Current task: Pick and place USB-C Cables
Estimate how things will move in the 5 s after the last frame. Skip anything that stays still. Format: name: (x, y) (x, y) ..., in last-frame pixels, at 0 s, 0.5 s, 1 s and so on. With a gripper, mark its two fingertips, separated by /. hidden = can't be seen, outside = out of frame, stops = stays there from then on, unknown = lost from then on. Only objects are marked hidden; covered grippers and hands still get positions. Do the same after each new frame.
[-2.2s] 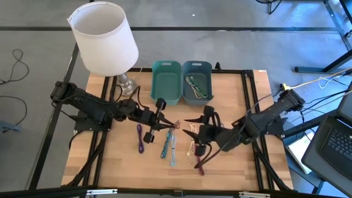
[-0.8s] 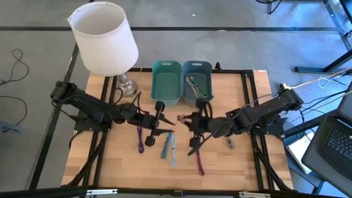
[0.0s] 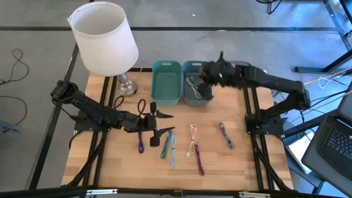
pinkish-red bundled cable: (201, 73) (197, 83) (196, 86) (194, 88) stops
robot's left gripper: (174, 118)/(175, 127) (173, 119)/(174, 129) (173, 121)/(174, 131) (173, 121)/(174, 131) (173, 121)/(174, 131) (173, 121)/(173, 131) (171, 124)/(172, 133) (171, 127)/(171, 136) (169, 136)/(168, 145) (167, 139)/(166, 149) (167, 139)/(166, 149)
robot's right gripper: (199, 76)/(200, 75) (194, 74)/(194, 74) (194, 82)/(195, 81) (193, 83)/(195, 81) (191, 82)/(195, 79) (199, 94)/(202, 89) (206, 141)/(209, 135) (193, 143)/(198, 138) (187, 136)/(192, 133) (186, 144)/(191, 141) (190, 140)/(195, 137)

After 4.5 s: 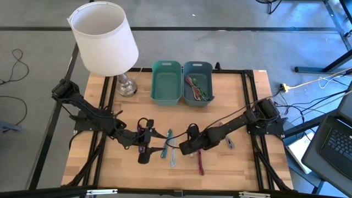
cream bundled cable: (193, 140) (192, 140) (192, 139) (191, 139) hidden (195, 81) (197, 83) (200, 87) stops
robot's left gripper: (167, 139)/(166, 149) (167, 139)/(166, 149) (167, 139)/(166, 149) (167, 139)/(166, 149) (166, 140)/(165, 149) (165, 142)/(164, 151) (163, 143)/(162, 153) (162, 141)/(162, 150) (163, 136)/(163, 145) (162, 138)/(163, 147) (159, 138)/(160, 147)
robot's right gripper: (186, 144)/(191, 141) (190, 140)/(195, 137) (190, 142)/(195, 139) (193, 137)/(193, 136) (197, 134)/(197, 133) (202, 94)/(202, 94) (201, 76)/(201, 76) (201, 85)/(201, 85) (200, 86)/(201, 85) (196, 79)/(201, 76) (200, 114)/(202, 109)

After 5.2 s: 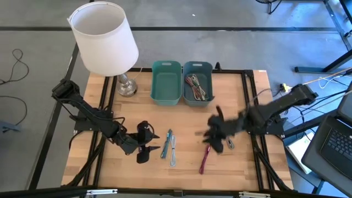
light blue bundled cable: (173, 151) (173, 151) (173, 151) (173, 151) (173, 151) (174, 151) (173, 150) (174, 144) (177, 140) (182, 143) (187, 146)
robot's left gripper: (159, 138)/(160, 147) (159, 140)/(161, 148) (173, 150)/(175, 156) (170, 146)/(174, 152) (169, 143)/(174, 149) (172, 146)/(175, 150) (175, 148)/(175, 148) (184, 151)/(184, 151) (177, 141)/(177, 141) (184, 144)/(184, 144) (184, 144)/(184, 145)
robot's right gripper: (202, 142)/(203, 136) (192, 154)/(193, 147) (190, 152)/(191, 144) (191, 152)/(191, 144) (190, 151)/(191, 144) (190, 151)/(191, 144) (190, 151)/(191, 144) (191, 152)/(191, 144) (193, 153)/(193, 146) (189, 153)/(188, 145) (183, 145)/(183, 136)

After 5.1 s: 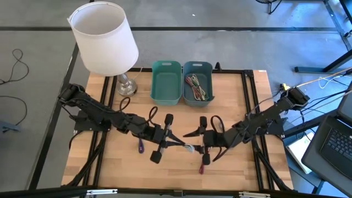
light blue bundled cable: (188, 147) (189, 146) (189, 145) (198, 133) (206, 104) (203, 78) (201, 80) (198, 82) (196, 84) stops
robot's left gripper: (184, 144)/(184, 145) (185, 144)/(185, 144) (184, 144)/(184, 145) (182, 135)/(181, 146) (175, 138)/(175, 151) stops
robot's right gripper: (183, 145)/(183, 137) (181, 150)/(181, 142) (179, 144)/(179, 144) (185, 138)/(185, 138) (204, 103)/(204, 103) (202, 76)/(202, 76) (199, 82)/(199, 82) (196, 83)/(196, 83) (194, 84)/(198, 82) (196, 81)/(201, 77) (216, 134)/(220, 129)

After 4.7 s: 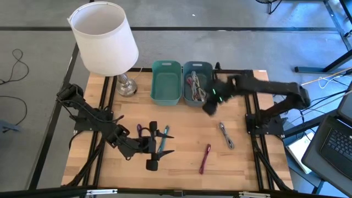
grey bundled cable: (226, 135) hidden hidden (226, 135) (225, 133) (218, 134) (199, 143) (185, 147) (175, 146) (174, 147) (176, 143)
robot's left gripper: (174, 139)/(174, 150) (173, 139)/(173, 150) (173, 139)/(173, 151) (173, 139)/(173, 151) (173, 139)/(173, 151) (173, 139)/(173, 151) (180, 143)/(178, 156) (183, 141)/(180, 153) (182, 144)/(180, 151) (181, 150)/(180, 151) (181, 142)/(181, 144)
robot's right gripper: (205, 105)/(209, 100) (221, 141)/(226, 136) (225, 136)/(230, 132) (225, 138)/(229, 134) (227, 133)/(228, 133) (220, 131)/(221, 130) (202, 150)/(202, 149) (184, 149)/(184, 147) (179, 147)/(178, 146) (179, 151)/(179, 146) (203, 150)/(204, 138)

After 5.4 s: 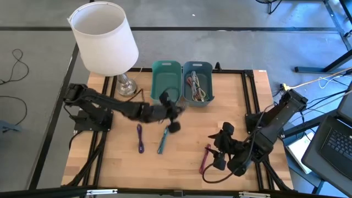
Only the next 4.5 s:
grey bundled cable: (178, 111) hidden hidden hidden hidden (166, 89) hidden (166, 89) stops
robot's left gripper: (184, 108)/(185, 109) (177, 86)/(178, 86) (172, 83)/(173, 84) (166, 84)/(167, 84) (166, 86)/(168, 87) (167, 84)/(172, 87) (185, 87)/(188, 92) (164, 158)/(163, 166) (135, 138)/(140, 141) (132, 134)/(137, 136)

